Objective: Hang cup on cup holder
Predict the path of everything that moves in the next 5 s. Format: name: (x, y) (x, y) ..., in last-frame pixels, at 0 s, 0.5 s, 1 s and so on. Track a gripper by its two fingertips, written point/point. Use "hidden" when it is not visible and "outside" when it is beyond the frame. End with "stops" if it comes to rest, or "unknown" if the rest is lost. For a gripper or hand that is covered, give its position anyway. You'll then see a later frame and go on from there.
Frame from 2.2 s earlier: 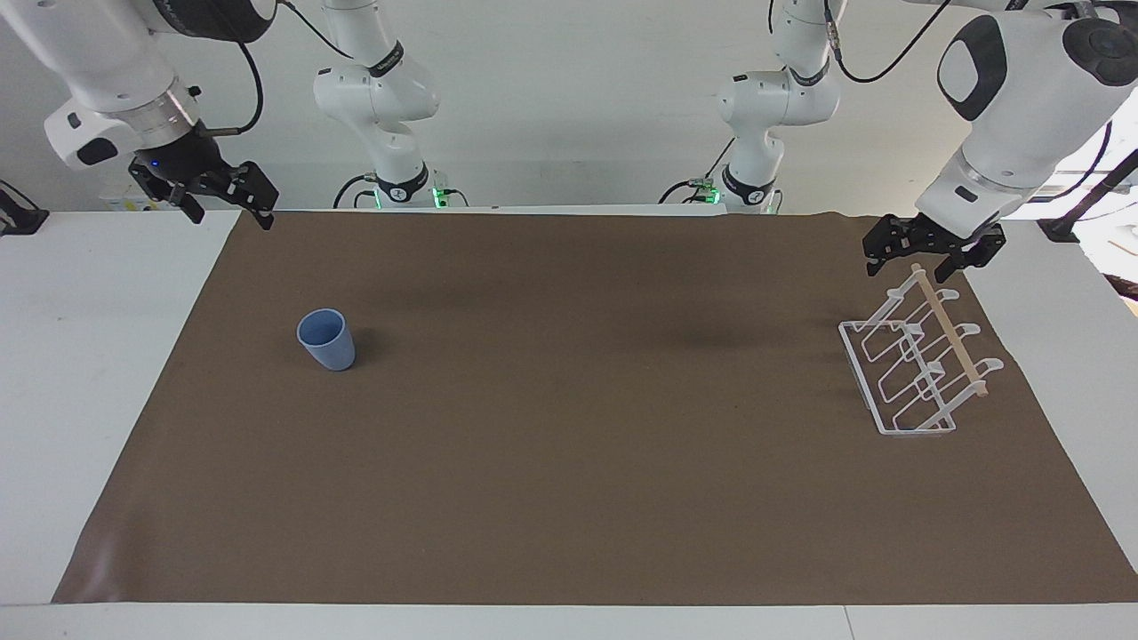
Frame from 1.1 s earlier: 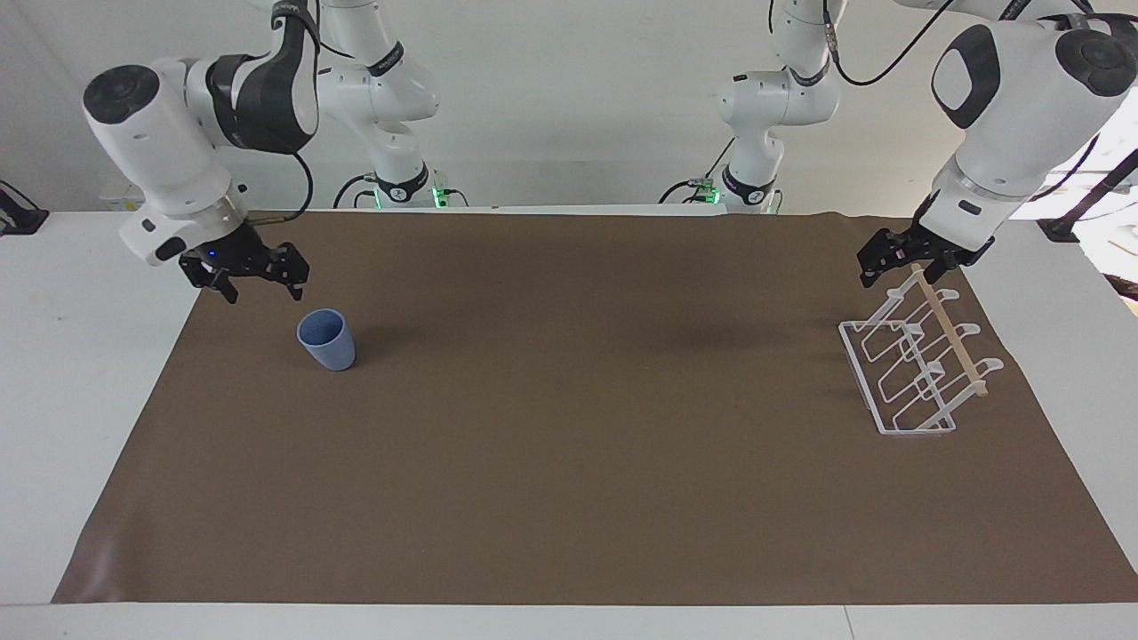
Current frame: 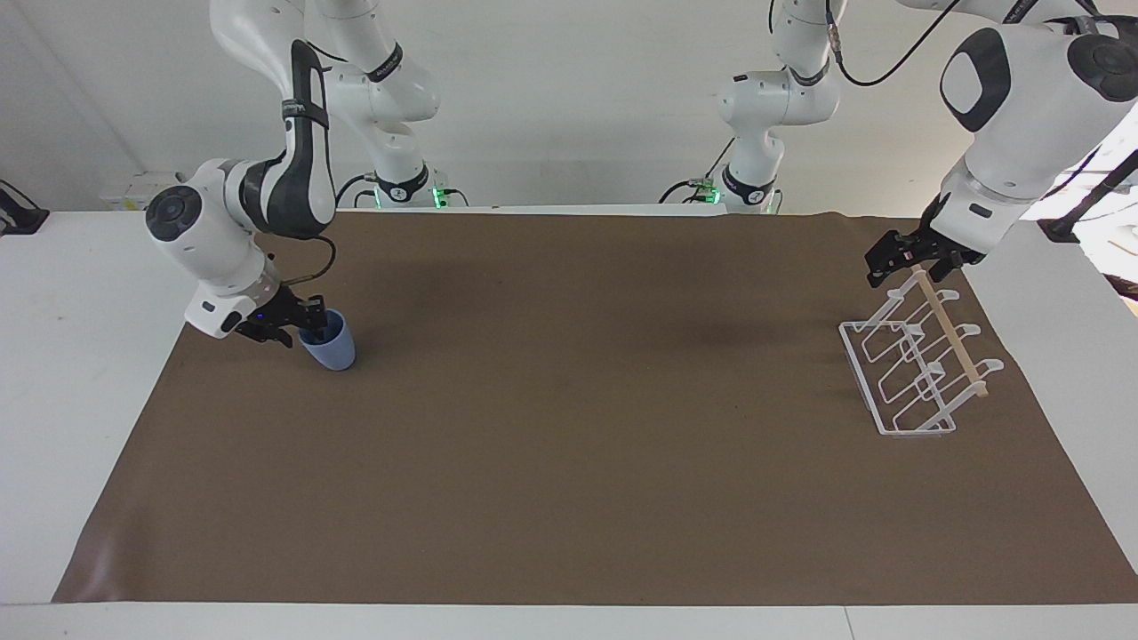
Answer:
blue plastic cup: (327, 340) (327, 333) (425, 303) (551, 270) (654, 255) (670, 249) (669, 249) (669, 248) (667, 247) (689, 250) (741, 257)
robot's left gripper: (877, 281)/(934, 275) (866, 275)/(922, 268) (854, 277)/(903, 259) (825, 294)/(849, 260) (735, 288)/(732, 244) (687, 276)/(687, 230) (685, 279)/(684, 235) (682, 287)/(681, 244) (679, 288)/(678, 256) (699, 290)/(697, 258) (757, 292)/(762, 261)
robot's right gripper: (292, 343)/(321, 336) (305, 340)/(307, 339) (389, 314)/(391, 312) (534, 280)/(535, 279) (639, 263)/(641, 262) (649, 258)/(651, 257) (648, 258)/(650, 257) (648, 258)/(650, 257) (647, 258)/(649, 257) (613, 279)/(644, 263) (487, 318)/(527, 303)

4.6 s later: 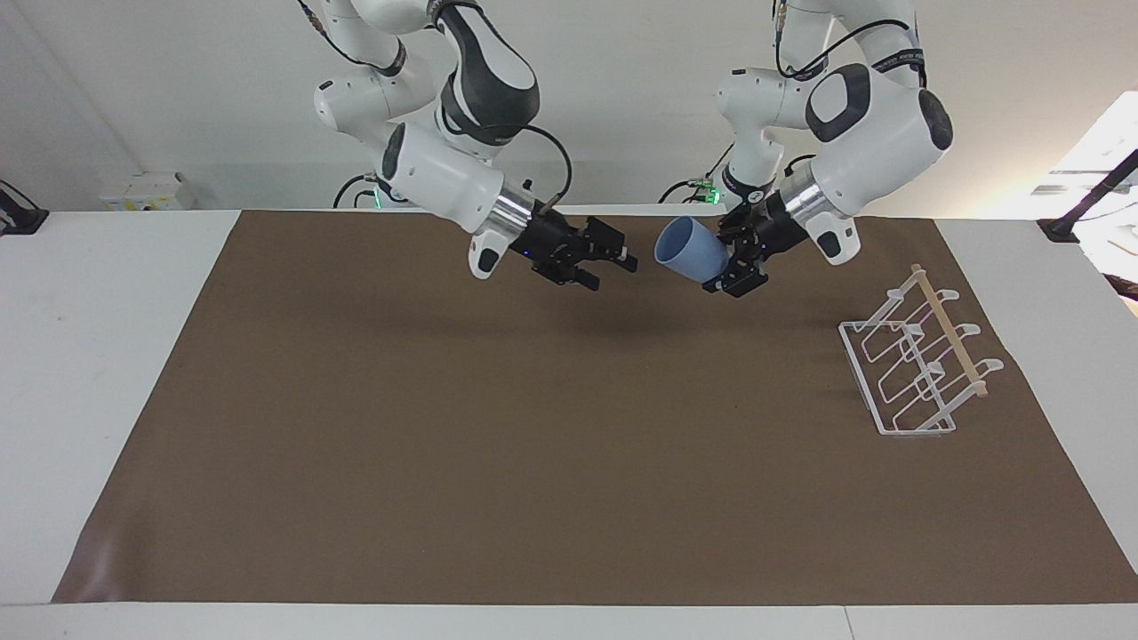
blue plastic cup: (692, 251) (748, 258) (823, 258) (921, 254) (941, 324) (934, 341) (935, 350) (918, 372) (910, 382) stops
robot's left gripper: (704, 289)/(702, 258) (763, 293)/(768, 262) (849, 285)/(860, 250) (964, 270)/(967, 228) (986, 333)/(976, 293) (973, 353)/(961, 315) (977, 359)/(966, 321) (966, 376)/(955, 330) (954, 379)/(941, 328) (958, 380)/(956, 325) (930, 350)/(956, 304)
robot's right gripper: (604, 283)/(637, 267) (471, 324)/(513, 309) (320, 338)/(378, 333) (208, 229)/(276, 233) (216, 218)/(282, 221) stops

